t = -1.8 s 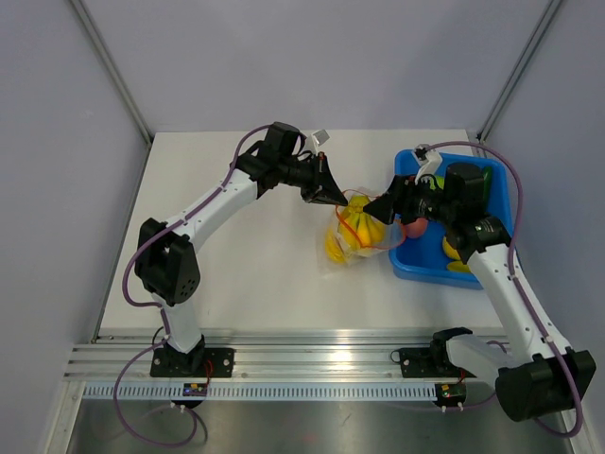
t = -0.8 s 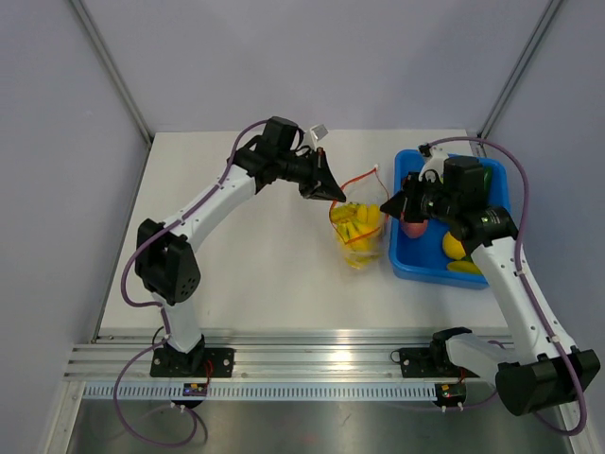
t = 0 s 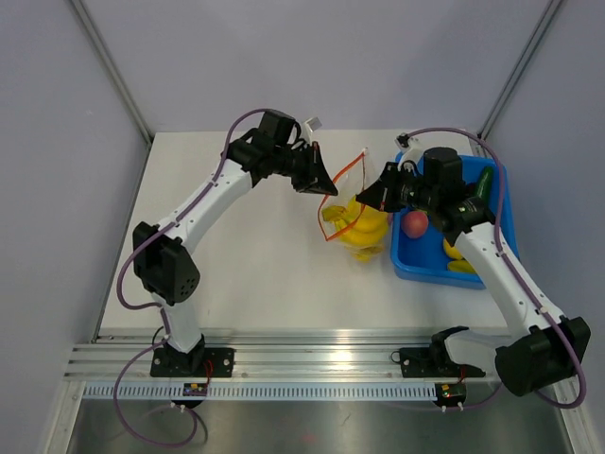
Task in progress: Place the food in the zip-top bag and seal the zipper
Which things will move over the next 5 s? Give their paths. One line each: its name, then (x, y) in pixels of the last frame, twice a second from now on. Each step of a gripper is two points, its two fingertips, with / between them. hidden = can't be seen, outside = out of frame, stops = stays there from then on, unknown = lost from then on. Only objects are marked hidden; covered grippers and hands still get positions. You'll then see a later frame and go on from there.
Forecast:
clear zip-top bag with orange zipper: (355, 208) (332, 202) (331, 203) (337, 216) (333, 222) stops
yellow banana bunch: (360, 225) (331, 212) (330, 213) (337, 226) (330, 228) (325, 230) stops
pink peach: (414, 225) (414, 225) (414, 225) (414, 225) (414, 225) (414, 225) (414, 225) (415, 226) (419, 215) (393, 199) (357, 206)
robot's left gripper: (337, 192)/(337, 192) (342, 180)/(342, 180) (326, 205)/(326, 205) (325, 211)/(325, 211) (332, 189)/(332, 189) (332, 203)/(332, 203) stops
robot's right gripper: (357, 198)/(357, 198) (339, 195)/(339, 195) (345, 223)/(345, 223) (345, 220)/(345, 220) (340, 206)/(360, 205) (407, 195)/(440, 204) (407, 219)/(436, 230) (407, 219)/(432, 227) (411, 216)/(433, 224) (390, 194)/(413, 197) (343, 207)/(365, 206)

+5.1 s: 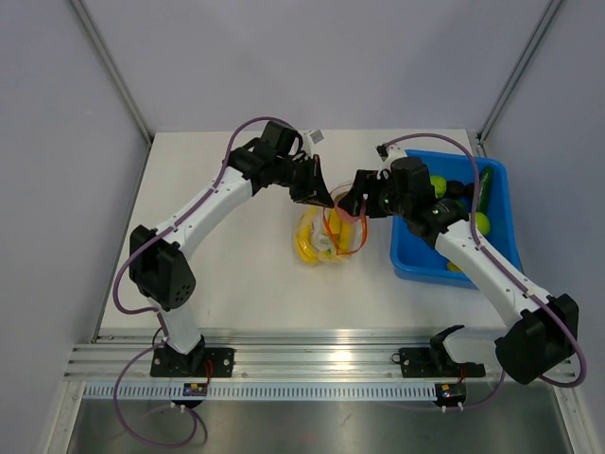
pink peach: (348, 208) (338, 219) (336, 214) (332, 211) (326, 209) (326, 208) hidden (322, 213) stops
robot's left gripper: (334, 205)/(334, 205) (334, 204)/(334, 204) (335, 204)/(335, 204) (329, 185)/(329, 185) (303, 188)/(324, 198) (319, 212)/(339, 230) (333, 227)/(333, 227) (315, 230)/(315, 230) (317, 233)/(317, 233) stops
robot's right gripper: (342, 204)/(363, 203) (337, 201)/(364, 201) (348, 206)/(373, 205) (351, 209)/(351, 209) (338, 215)/(338, 215) (336, 212)/(336, 212) (339, 204)/(357, 214) (359, 216)/(382, 209) (349, 226)/(364, 209) (344, 215)/(355, 201) (343, 210)/(345, 208)

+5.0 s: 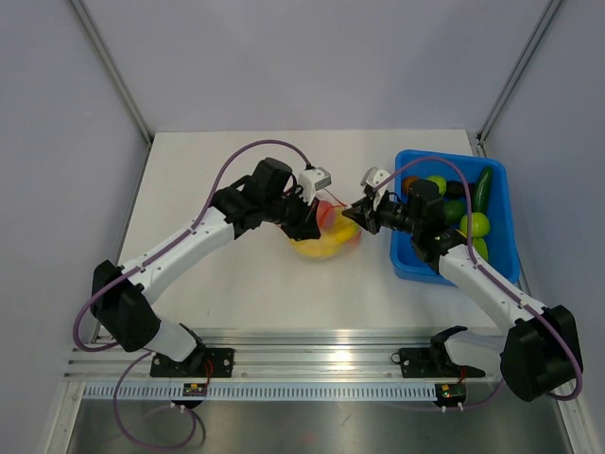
clear zip-top bag with orange zipper: (324, 226) (320, 239) (316, 249) (315, 254) stops
yellow banana bunch: (323, 237) (317, 249) (317, 261) (321, 262) (324, 262) stops
pink peach: (322, 215) (320, 226) (317, 239) stops
robot's left gripper: (321, 235)/(321, 235) (318, 221)/(318, 221) (314, 188)/(331, 213) (336, 194)/(343, 217) (342, 209)/(350, 232) (344, 226)/(344, 226) (343, 227)/(343, 227) (342, 229)/(342, 229) (341, 222)/(345, 234) (351, 225)/(352, 229) (352, 224)/(353, 229)
robot's right gripper: (343, 211)/(345, 209) (343, 212)/(345, 210) (344, 214)/(345, 212) (343, 221)/(344, 219) (345, 223)/(345, 221) (347, 224)/(352, 214) (349, 225)/(351, 220) stops

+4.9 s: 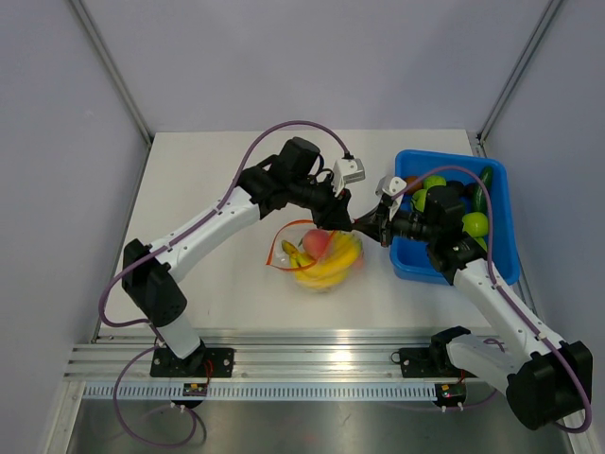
clear zip-top bag with orange zipper: (317, 255) (318, 255) (318, 256) (318, 256) (326, 248) (323, 231) (302, 218) (297, 217) (298, 218) (300, 219) (305, 214)
yellow banana bunch: (326, 263) (326, 263) (325, 263) (325, 263) (331, 254) (324, 243) (302, 229) (297, 227) (298, 227) (301, 226) (307, 221)
pink peach: (317, 243) (317, 244) (317, 245) (317, 245) (324, 237) (321, 221) (298, 208) (293, 207) (294, 207) (296, 207) (301, 202)
robot's left gripper: (352, 224)/(353, 229) (352, 223)/(354, 229) (352, 223)/(354, 229) (353, 224)/(353, 225) (343, 222)/(343, 222) (300, 212)/(301, 213) (262, 203)/(263, 204) (266, 205)/(267, 205) (268, 207)/(269, 207) stops
robot's right gripper: (350, 224)/(350, 224) (350, 224)/(350, 224) (350, 224)/(350, 224) (351, 223)/(351, 223) (363, 208)/(363, 208) (373, 197)/(373, 197) (394, 170)/(394, 170) (352, 180)/(365, 168) (334, 195)/(342, 180) (329, 192)/(329, 189) (336, 187)/(336, 187)

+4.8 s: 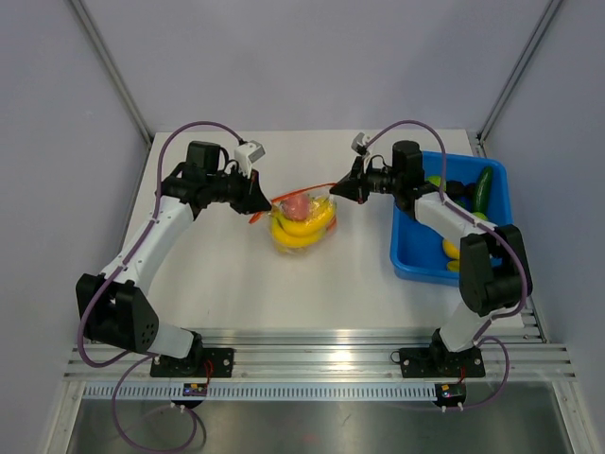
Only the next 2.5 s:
clear zip-top bag with orange zipper: (301, 219) (315, 203) (324, 187) stops
yellow banana bunch: (302, 226) (318, 209) (326, 194) stops
pink peach: (296, 207) (313, 192) (323, 175) stops
robot's left gripper: (270, 206)/(270, 206) (272, 204)/(272, 204) (273, 198)/(273, 198) (269, 163)/(282, 171) (246, 180)/(272, 186) (209, 230)/(241, 229)
robot's right gripper: (331, 190)/(331, 190) (352, 164)/(352, 164) (354, 163)/(354, 163) (351, 148)/(359, 144) (378, 155)/(409, 153) (431, 205)/(466, 219)

